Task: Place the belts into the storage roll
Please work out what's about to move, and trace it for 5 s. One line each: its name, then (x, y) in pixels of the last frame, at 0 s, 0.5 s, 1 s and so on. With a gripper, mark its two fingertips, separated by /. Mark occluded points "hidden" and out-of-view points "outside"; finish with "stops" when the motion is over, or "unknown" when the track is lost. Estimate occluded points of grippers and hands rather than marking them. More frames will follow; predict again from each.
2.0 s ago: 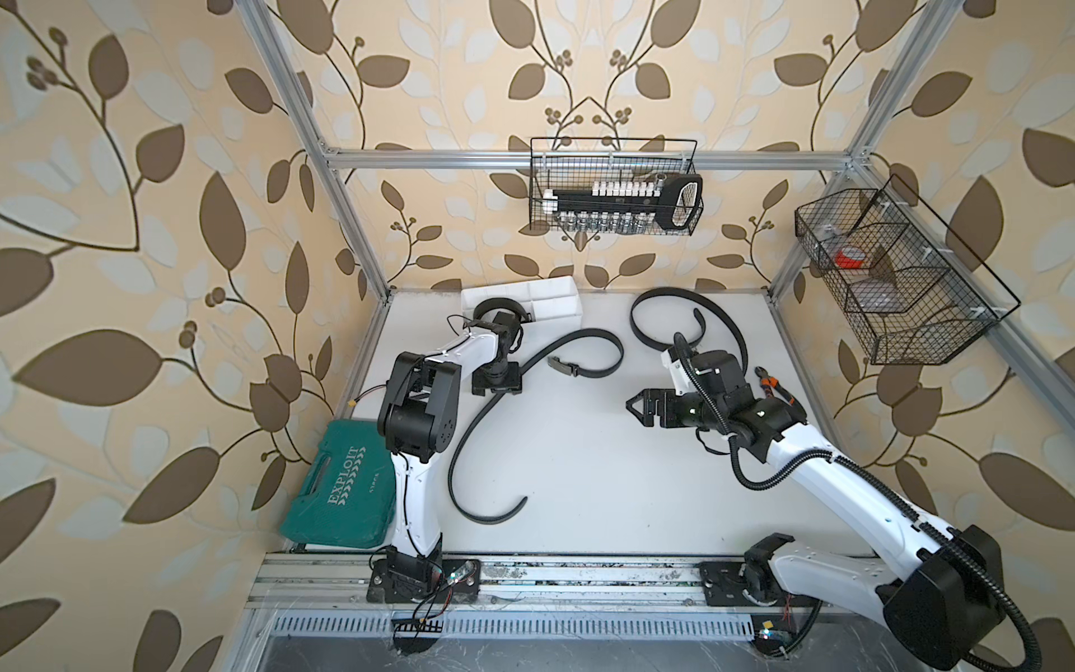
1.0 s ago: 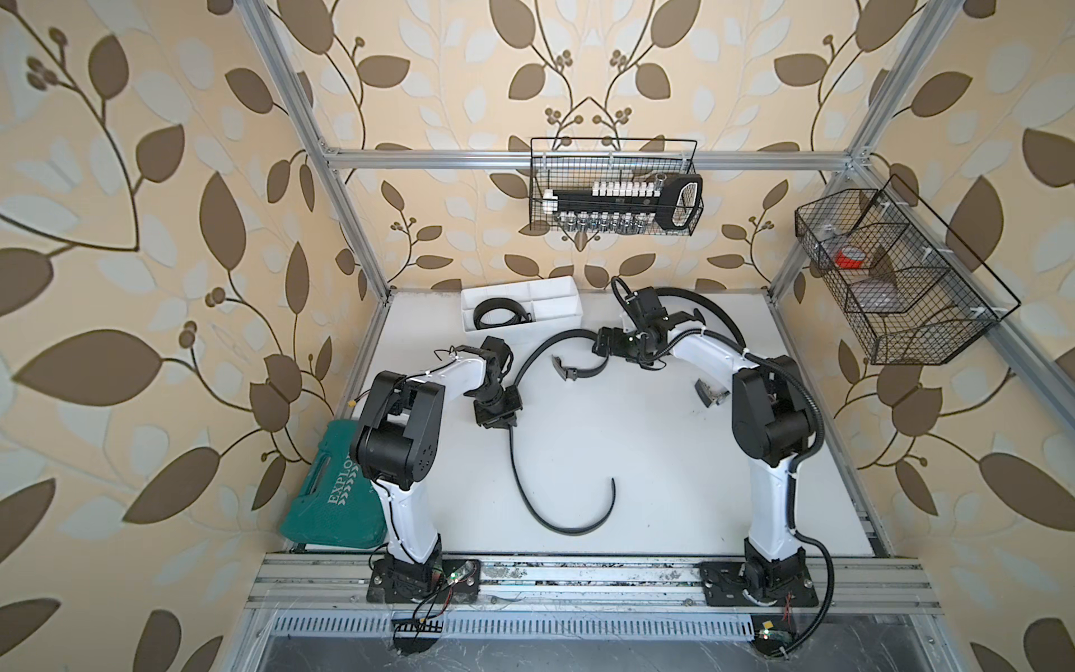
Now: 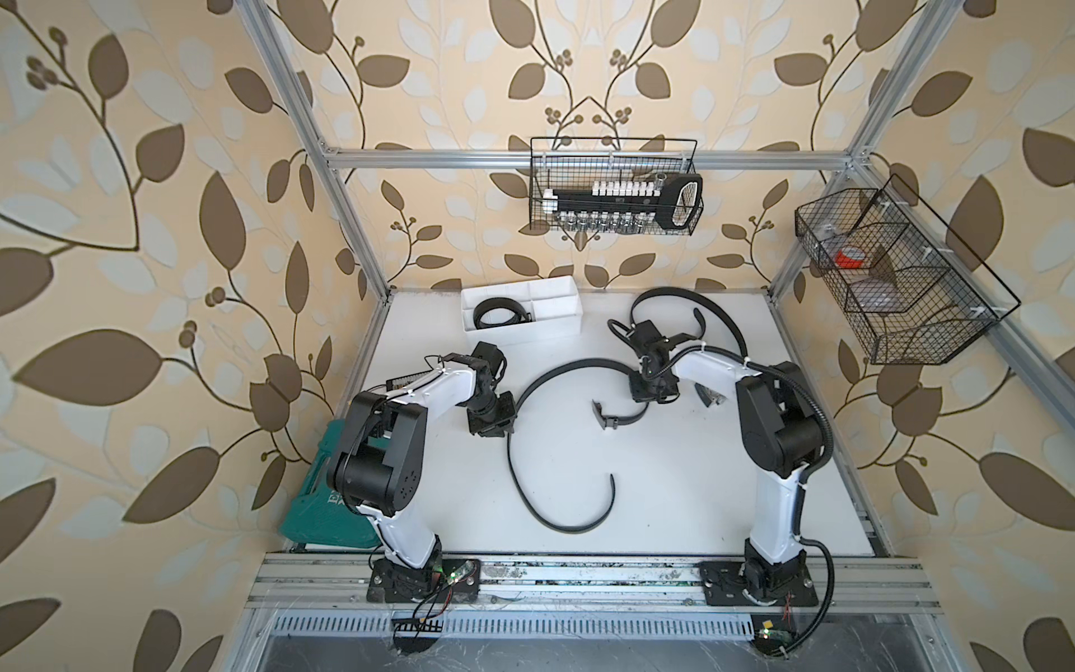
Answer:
white divided storage tray: (522, 311) (522, 311) (522, 311) (522, 311) (522, 312) (528, 327) (549, 347) stops
tightly coiled dark belt: (501, 312) (501, 312) (501, 312) (501, 312) (502, 314) (510, 335) (531, 355) stops
robot's left gripper: (506, 435)/(514, 431) (500, 426)/(528, 415) (481, 426)/(522, 419) (481, 427)/(522, 420) (481, 427)/(522, 420) (481, 427)/(522, 420) (481, 426)/(522, 419) (517, 452)/(559, 460) (582, 499)/(617, 531) (578, 496)/(584, 501) (598, 441)/(600, 441)
robot's right gripper: (644, 397)/(648, 397) (601, 334)/(634, 337) (572, 312)/(601, 315) (574, 307)/(592, 308) (577, 306)/(586, 305) (584, 308)/(585, 308) (611, 333)/(616, 333) (636, 345)/(673, 349) (647, 401)/(685, 406) (651, 415)/(667, 417) (647, 462)/(655, 462)

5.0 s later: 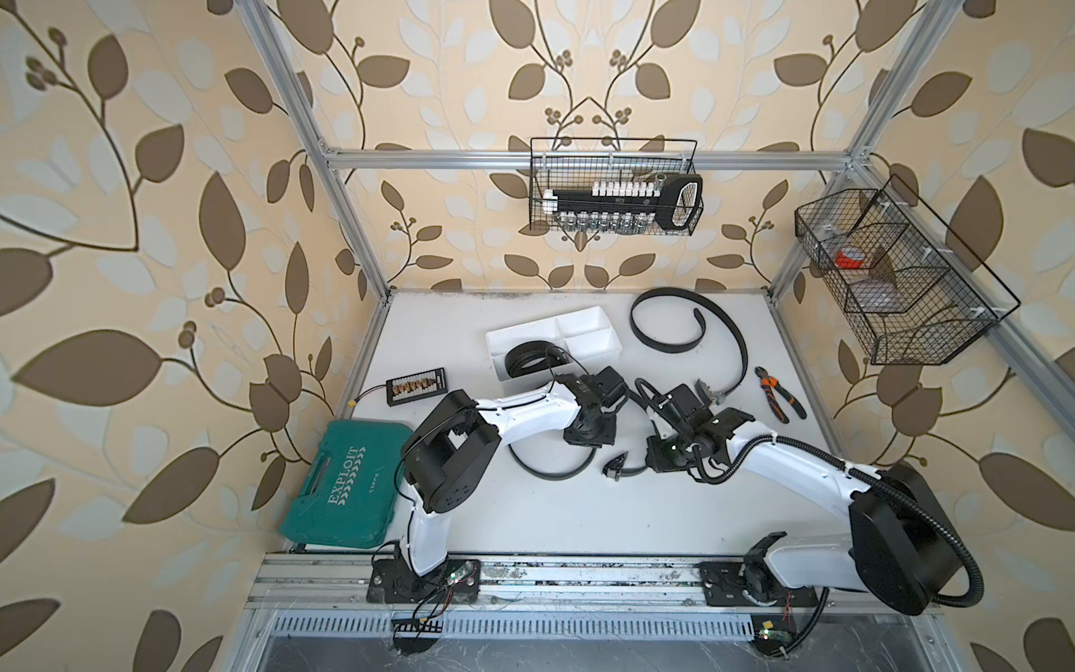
long black belt with buckle: (584, 433) (588, 435) (588, 435) (588, 435) (588, 435) (593, 440) (598, 445) (603, 450) stops
robot's left gripper: (598, 441)/(600, 441) (601, 455)/(625, 449) (593, 402)/(625, 433) (610, 391)/(609, 422) (616, 420)/(613, 437) (590, 431)/(591, 432) (555, 435)/(557, 436) (559, 478)/(561, 477) (575, 460)/(576, 459) (588, 431)/(590, 430) (592, 438)/(593, 437)
robot's right gripper: (647, 462)/(655, 462) (639, 460)/(677, 464) (654, 433)/(689, 444) (662, 433)/(693, 448) (665, 430)/(694, 446) (664, 433)/(694, 450) (644, 457)/(647, 457) (676, 452)/(677, 452) (659, 443)/(677, 446) (645, 472)/(649, 473) (625, 454)/(650, 453)

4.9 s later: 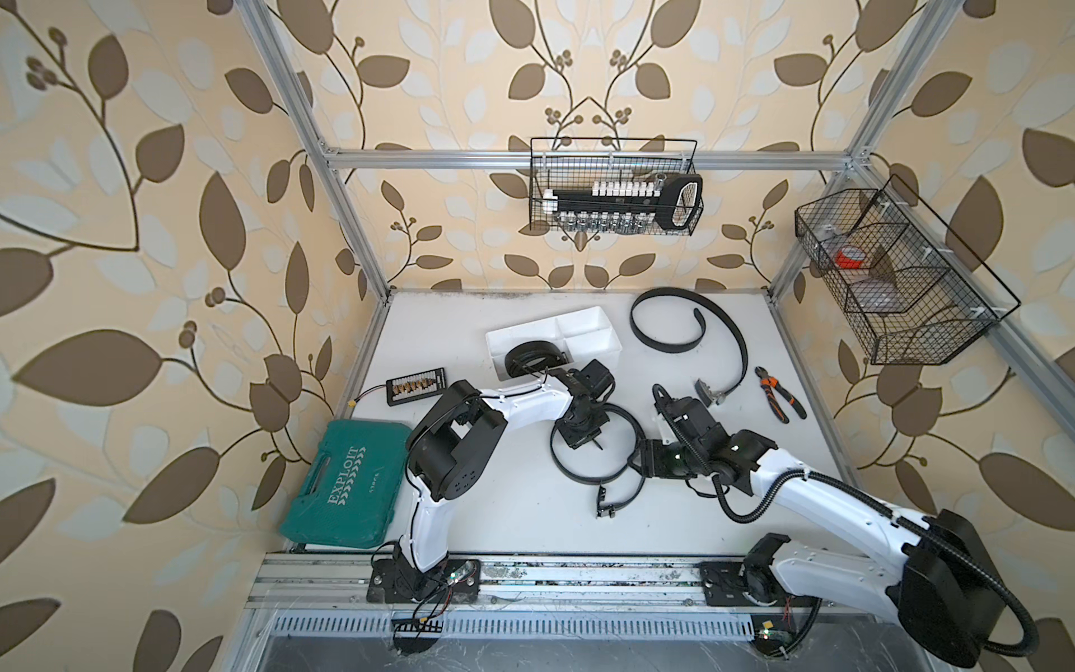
robot's left gripper: (591, 437)/(593, 437) (592, 442)/(594, 441) (592, 445)/(594, 444) (597, 445)/(599, 444) (596, 446)/(608, 439) (551, 453)/(588, 428) (547, 499)/(586, 491) (586, 493)/(619, 490) (588, 488)/(612, 490) (588, 490)/(598, 492) (528, 485)/(539, 485)
robot's right gripper: (628, 463)/(652, 464) (608, 449)/(627, 441) (601, 451)/(613, 444) (599, 453)/(608, 448) (603, 450)/(604, 450) (616, 454)/(617, 453) (617, 454)/(618, 453) (619, 450)/(620, 449) (620, 451)/(621, 451) (621, 451)/(622, 451) (611, 443)/(612, 443)

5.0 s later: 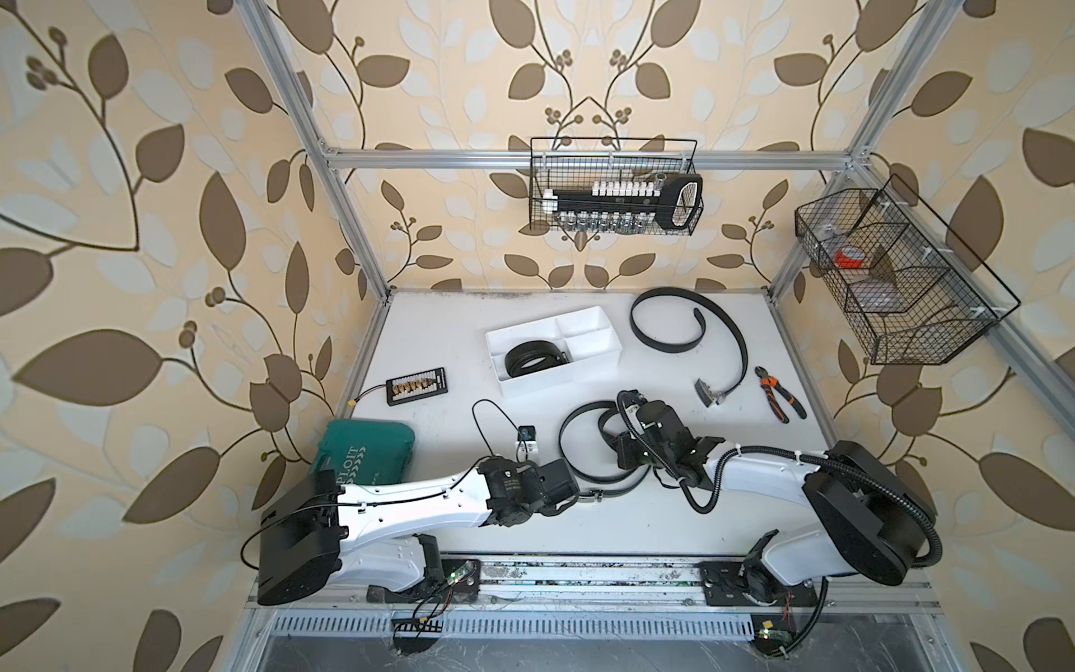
long black belt with buckle: (603, 450) (603, 450) (603, 450) (603, 450) (599, 453) (591, 457) (587, 470) (588, 492) (585, 493) (590, 483) (590, 480)
robot's left gripper: (528, 485)/(539, 485) (526, 498)/(570, 490) (544, 499)/(588, 492) (559, 487)/(598, 511) (586, 497)/(596, 507) (550, 505)/(556, 509) (528, 448)/(534, 448) (618, 424)/(624, 425) (663, 441)/(674, 446) (616, 387)/(656, 397) (493, 447)/(528, 431)
robot's right gripper: (611, 443)/(612, 443) (612, 447)/(613, 447) (613, 448)/(614, 448) (615, 448)/(616, 448) (619, 448)/(620, 448) (621, 449)/(621, 449) (585, 507)/(585, 506) (563, 531)/(563, 530) (554, 524)/(554, 523) stops

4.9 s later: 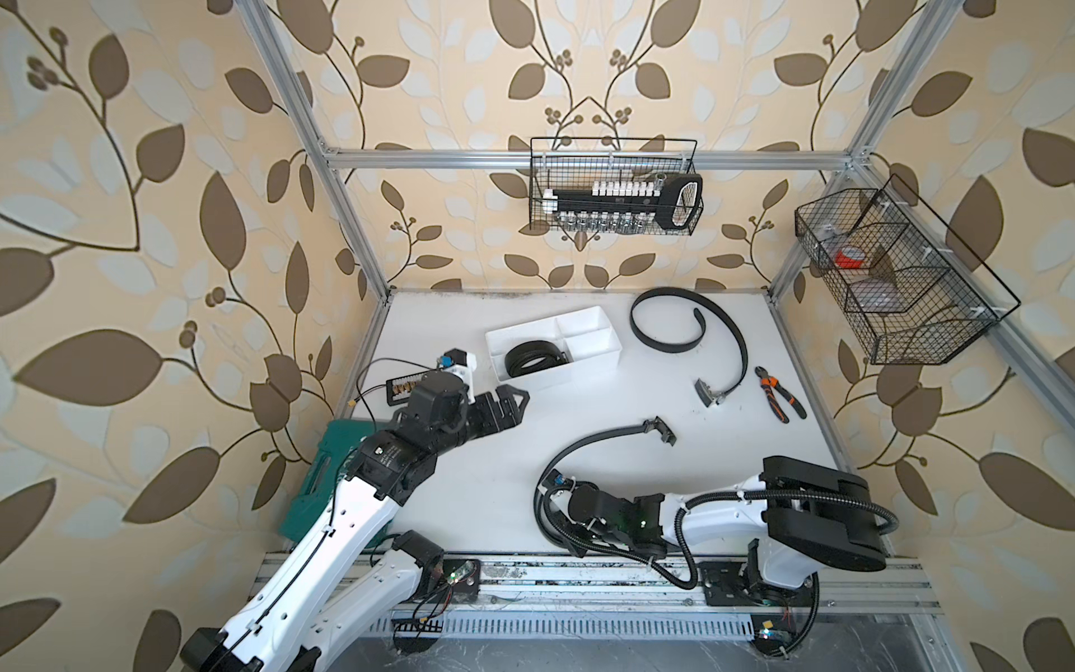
robot's left gripper: (489, 408)/(527, 395) (519, 491)/(536, 476) (549, 499)/(560, 491) (555, 508)/(566, 502) (555, 506)/(568, 499) (556, 504)/(569, 499) (558, 503)/(565, 500) (541, 501)/(547, 500) (524, 482)/(529, 482) stops
robot's right gripper: (553, 521)/(553, 520) (563, 512)/(563, 511) (563, 510)/(564, 509) (563, 513)/(564, 512) (563, 513)/(564, 513) (563, 514)/(563, 514) (564, 517)/(565, 515) (586, 459)/(613, 440) (591, 437)/(622, 410) (594, 435)/(613, 415) (600, 435)/(602, 434)

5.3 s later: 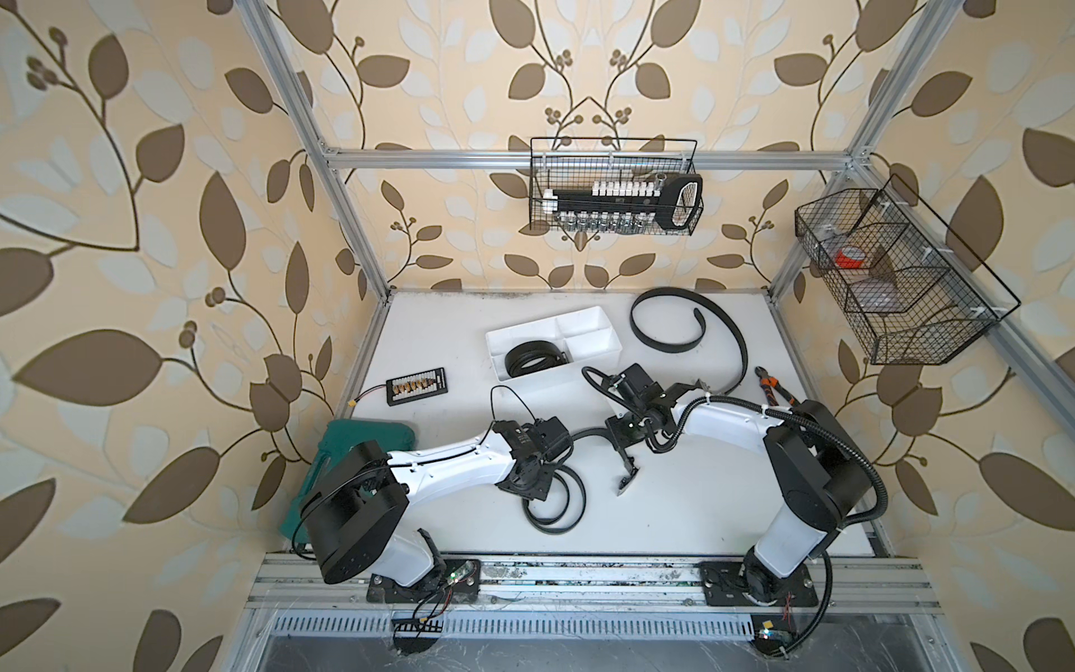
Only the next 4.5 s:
long black belt with buckle: (571, 479) (580, 480) (589, 477) (598, 474) (601, 467) (603, 465) (603, 469) (595, 469) (598, 461) (603, 455)
robot's left gripper: (526, 487)/(531, 488) (533, 489)/(541, 492) (538, 490)/(546, 493) (541, 491)/(545, 492) (563, 455)/(567, 457) (565, 452)/(569, 454) (564, 448)/(567, 449) (567, 446)/(571, 447) (548, 455)/(589, 451) (555, 518)/(597, 512)
robot's right gripper: (612, 437)/(613, 437) (623, 432)/(624, 432) (647, 428)/(648, 428) (658, 426)/(659, 426) (635, 466)/(645, 466) (607, 403)/(637, 403) (606, 430)/(628, 432) (605, 446)/(617, 446) (616, 444)/(620, 444) (626, 436)/(630, 435)

